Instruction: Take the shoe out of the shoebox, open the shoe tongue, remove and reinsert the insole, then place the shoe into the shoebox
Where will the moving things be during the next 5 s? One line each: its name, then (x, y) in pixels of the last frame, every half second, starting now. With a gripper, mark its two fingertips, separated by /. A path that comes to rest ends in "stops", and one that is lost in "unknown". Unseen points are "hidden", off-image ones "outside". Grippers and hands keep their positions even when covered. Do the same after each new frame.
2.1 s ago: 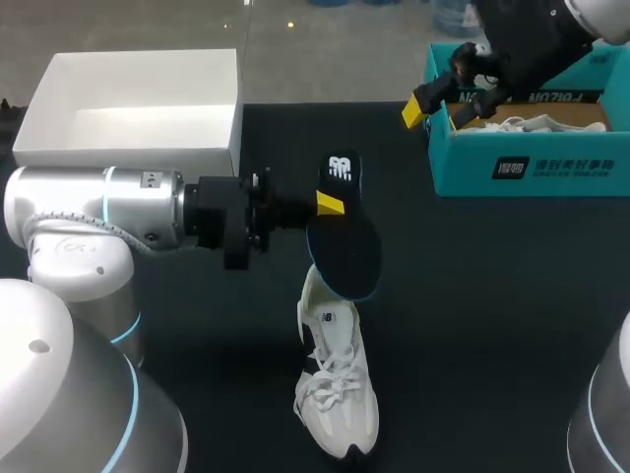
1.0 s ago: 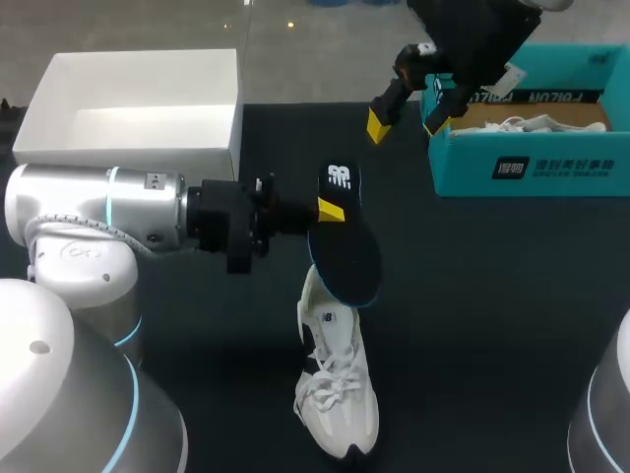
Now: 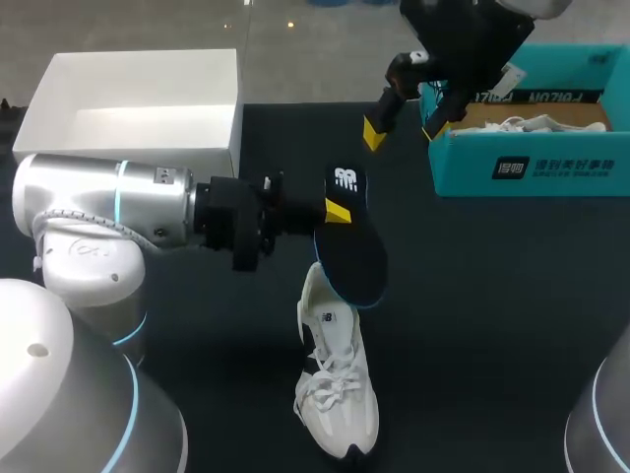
black and blue insole: (349, 238) (345, 228) (340, 217) (334, 210) (329, 210) (329, 208) (331, 198) (323, 192) (322, 193) (321, 187) (323, 177)
robot's left gripper: (349, 219)/(348, 222) (351, 228)/(350, 232) (340, 209)/(339, 214) (333, 195)/(332, 199) (328, 200)/(327, 204) (332, 205)/(331, 210) (328, 204)/(327, 208) (320, 201)/(319, 205) (319, 202)/(318, 206) (319, 201)/(318, 204) (319, 188)/(319, 190)

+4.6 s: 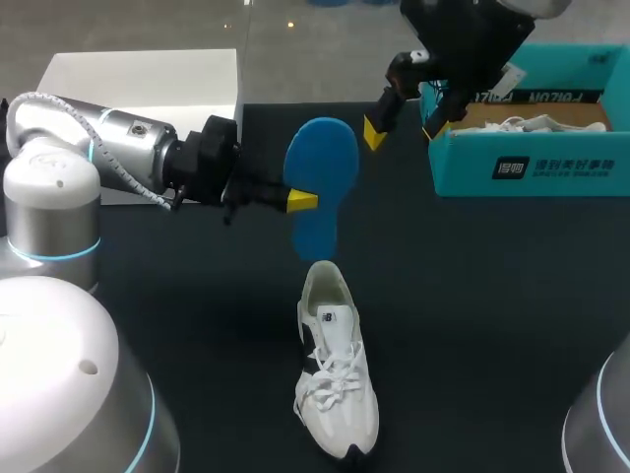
black and blue insole: (321, 185) (324, 174) (323, 167) (323, 164) stops
robot's left gripper: (318, 196)/(317, 199) (322, 185)/(321, 186) (317, 176)/(317, 177) (316, 171)/(316, 171) (320, 173)/(320, 173) (319, 165)/(318, 165) (310, 164)/(310, 163) (318, 162)/(318, 160) stops

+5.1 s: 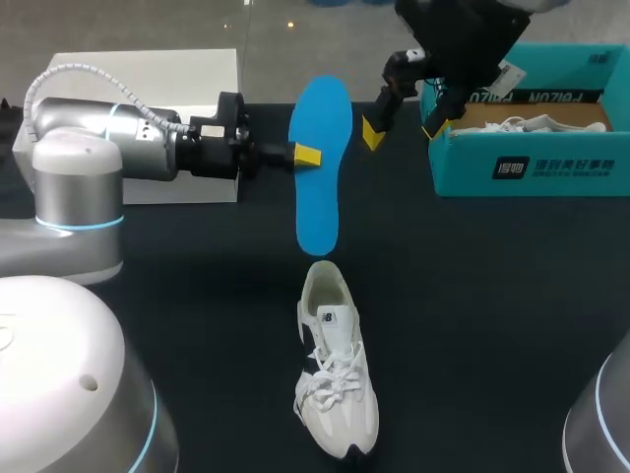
black and blue insole: (319, 162) (317, 155) (310, 145) (307, 148) (308, 150) (310, 135) (302, 140) (293, 159) (293, 163) (289, 170) (278, 187)
robot's left gripper: (319, 161)/(319, 160) (321, 151)/(321, 149) (309, 158)/(309, 158) (309, 166)/(309, 167) (309, 164)/(308, 165) (314, 155)/(313, 156) (302, 149)/(301, 152) (295, 175)/(294, 178) (295, 177)/(294, 180) (297, 164)/(296, 168) (280, 184)/(279, 188)

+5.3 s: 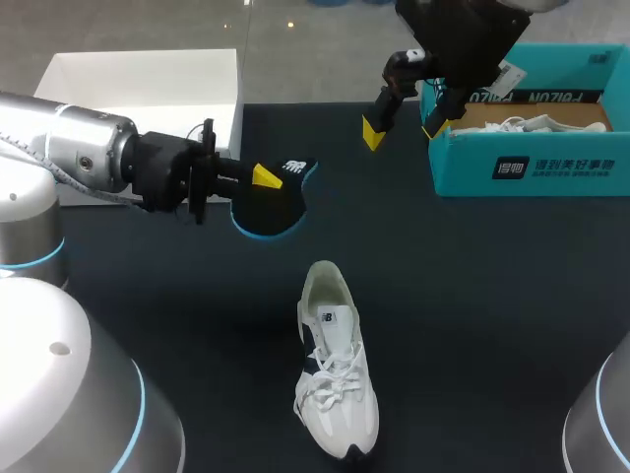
black and blue insole: (272, 198) (276, 198) (279, 196) (283, 191) (286, 185) (309, 177) stops
robot's left gripper: (280, 187)/(279, 191) (280, 189)/(280, 193) (282, 177)/(281, 180) (271, 180)/(271, 182) (288, 170)/(287, 172) (310, 164)/(309, 166) stops
robot's right gripper: (372, 145)/(424, 135) (372, 145)/(424, 135) (372, 145)/(424, 135) (372, 145)/(424, 135) (372, 145)/(424, 135) (372, 145)/(424, 135) (368, 137)/(421, 128) (327, 142)/(380, 129) (315, 132)/(369, 120) (322, 132)/(374, 120) (344, 145)/(387, 138)

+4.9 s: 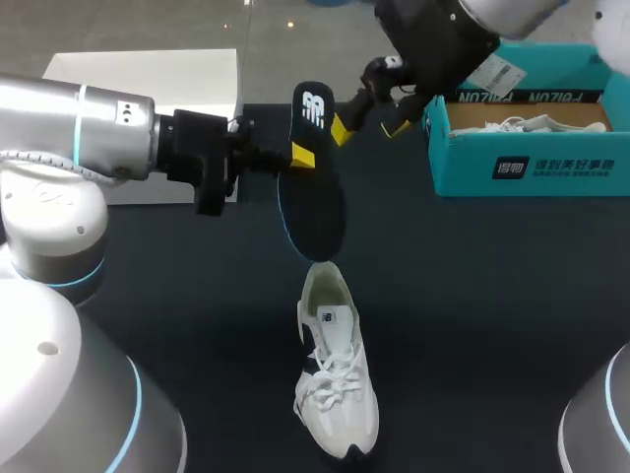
robot's right gripper: (339, 140)/(384, 133) (356, 149)/(390, 149) (356, 152)/(381, 157) (347, 165)/(362, 173) (330, 161)/(343, 168) (322, 164)/(332, 170) (326, 169)/(327, 169) (326, 168)/(326, 168) stops

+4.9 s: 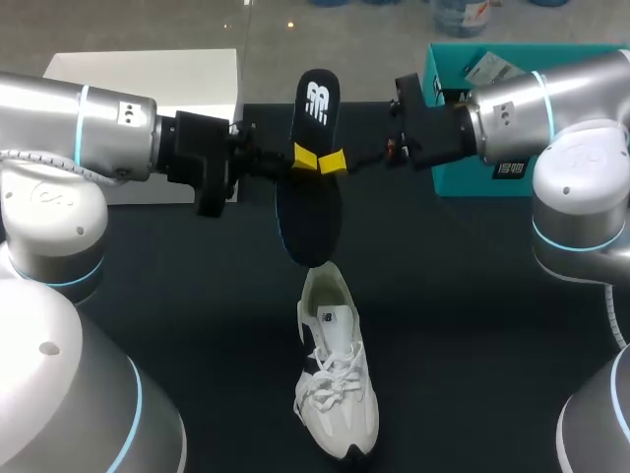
black and blue insole: (311, 173) (323, 170) (336, 174) (340, 174) stops
robot's left gripper: (315, 163)/(311, 170) (297, 155)/(277, 191) (276, 175)/(249, 217) (275, 166)/(247, 209) (275, 166)/(247, 209) (260, 165)/(230, 209) (217, 195)/(181, 243) (186, 214)/(149, 264) (167, 235)/(131, 284) (163, 231)/(127, 280) (163, 231)/(127, 280)
robot's right gripper: (320, 167)/(320, 168) (332, 166)/(332, 166) (347, 170)/(347, 170) (349, 169)/(349, 170) stops

